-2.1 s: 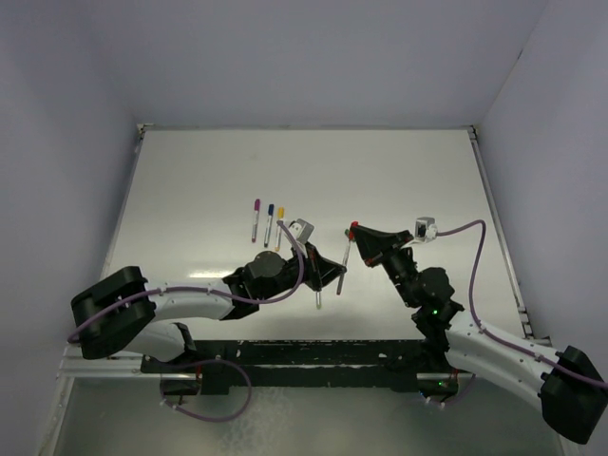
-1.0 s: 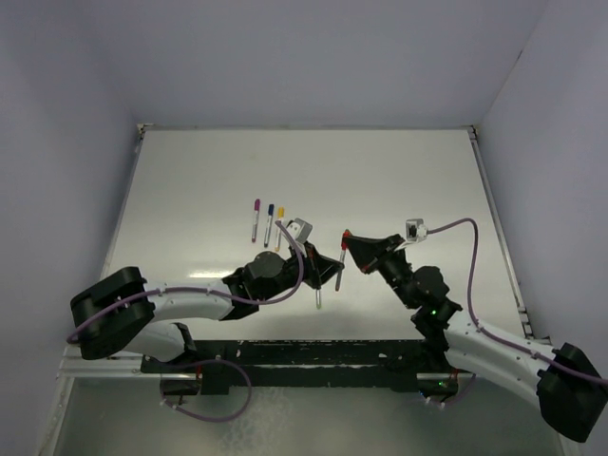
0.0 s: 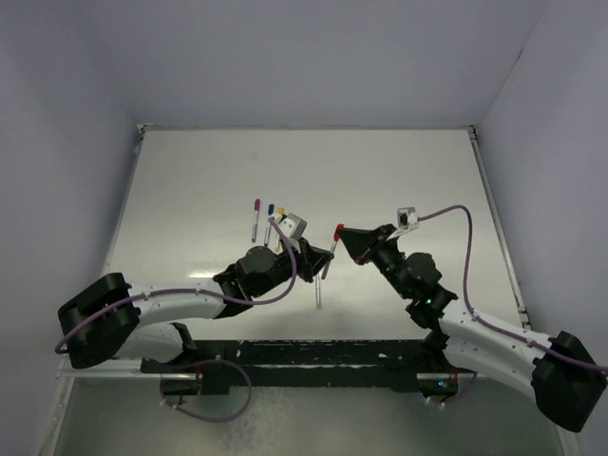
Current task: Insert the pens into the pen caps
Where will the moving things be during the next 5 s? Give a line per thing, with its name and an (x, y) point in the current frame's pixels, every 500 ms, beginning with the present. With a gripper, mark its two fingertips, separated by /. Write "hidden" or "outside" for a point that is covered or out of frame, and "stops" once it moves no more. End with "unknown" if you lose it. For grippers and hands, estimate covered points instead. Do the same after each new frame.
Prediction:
white pen with red end: (330, 258) (322, 240) (313, 218) (303, 206) (295, 216) (294, 231) stops
red pen cap: (338, 233) (326, 212) (313, 189) (302, 179) (297, 185) hidden hidden hidden hidden (294, 211) (294, 211)
robot's left gripper: (332, 251)/(332, 251) (328, 245)/(328, 245) (314, 194)/(314, 194) (300, 194)/(300, 194) (296, 217)/(296, 217) (297, 225)/(297, 225) (292, 227)/(294, 227) (288, 226)/(297, 227) (292, 211)/(302, 212) (311, 255)/(321, 258) (311, 270)/(324, 275)
robot's right gripper: (336, 233)/(338, 232) (330, 232)/(332, 232) (326, 273)/(326, 273) (333, 266)/(354, 264) (346, 268)/(372, 268) (350, 265)/(377, 266) (350, 265)/(377, 266) (350, 265)/(377, 266) (349, 266)/(376, 267) (364, 253)/(394, 257) (379, 243)/(409, 251)

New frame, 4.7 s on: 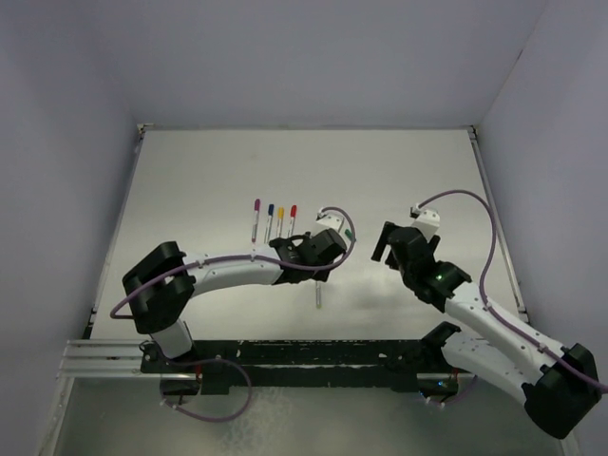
white pen with green end: (318, 284) (318, 284) (316, 284) (314, 284) (311, 283) (310, 283) (310, 283) (299, 290) (303, 289) stops
robot's left gripper: (313, 264)/(325, 268) (311, 276)/(324, 281) (309, 284)/(322, 289) (307, 287)/(320, 292) (304, 284)/(315, 288) (308, 287)/(309, 287) (309, 287)/(309, 287) (297, 290)/(297, 290) (303, 290)/(303, 290) (306, 290)/(306, 290) (308, 289)/(308, 289)
robot's right gripper: (379, 245)/(408, 252) (381, 243)/(410, 251) (379, 240)/(407, 250) (379, 238)/(407, 248) (379, 241)/(408, 250) (380, 242)/(409, 251) (378, 240)/(408, 249) (371, 233)/(397, 238) (355, 222)/(378, 222) (350, 234)/(367, 231) (343, 234)/(358, 230)

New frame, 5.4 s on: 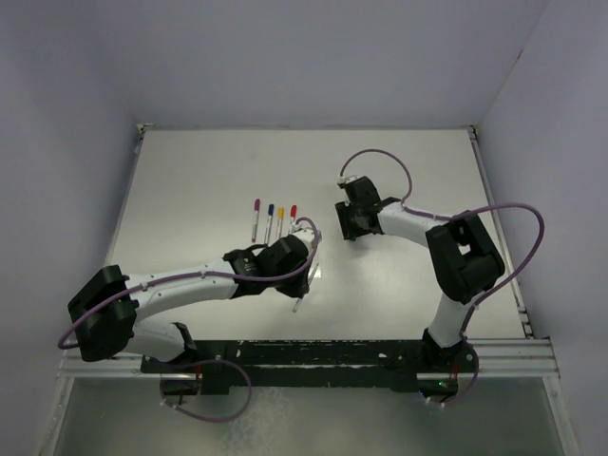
white pen with green end: (307, 288) (306, 288) (312, 283) (334, 271) (352, 266) (348, 263) stops
green pen cap: (350, 236) (349, 237) (351, 237) (355, 228) (358, 229) (362, 223) (360, 222) (357, 223) (356, 225) (353, 231) (351, 233)
robot's left gripper: (307, 290)/(307, 290) (306, 290)/(306, 290) (313, 284)/(313, 284) (338, 271)/(338, 271) (355, 268)/(355, 268) (349, 265)/(349, 265) (350, 261)/(350, 261) (350, 261)/(350, 261) (350, 259)/(350, 259) (349, 256)/(349, 256) (350, 254)/(350, 254)
robot's right gripper: (346, 234)/(359, 230) (348, 233)/(348, 233) (351, 233)/(351, 233) (356, 222)/(356, 222) (359, 224)/(360, 224) (364, 219)/(364, 219) (360, 218)/(361, 218) (359, 218)/(359, 218) (357, 221)/(357, 221) (352, 230)/(352, 230) (351, 232)/(351, 232)

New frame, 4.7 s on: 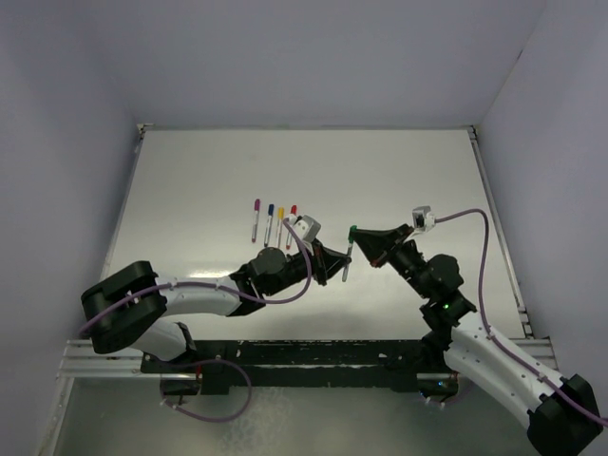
white pen with green end: (348, 259) (344, 258) (341, 257) (335, 253) (327, 224) hidden hidden (306, 233) stops
green pen cap: (352, 234) (349, 233) (346, 232) (339, 229) (324, 198) hidden hidden hidden hidden hidden (308, 213)
robot's left gripper: (350, 256)/(350, 256) (348, 253)/(348, 253) (344, 252)/(344, 252) (338, 249)/(338, 249) (328, 191)/(328, 191) (323, 194)/(323, 194) (311, 226)/(311, 226) (306, 229)/(308, 229) (304, 228)/(310, 229) (304, 197)/(312, 198) (249, 220)/(261, 220)
robot's right gripper: (352, 232)/(352, 232) (349, 232)/(349, 232) (345, 233)/(345, 233) (341, 235)/(341, 235) (337, 272)/(337, 272) (348, 248)/(359, 247) (359, 258)/(386, 260) (359, 259)/(386, 261) (359, 258)/(385, 260) (364, 256)/(391, 259) (403, 250)/(433, 259)

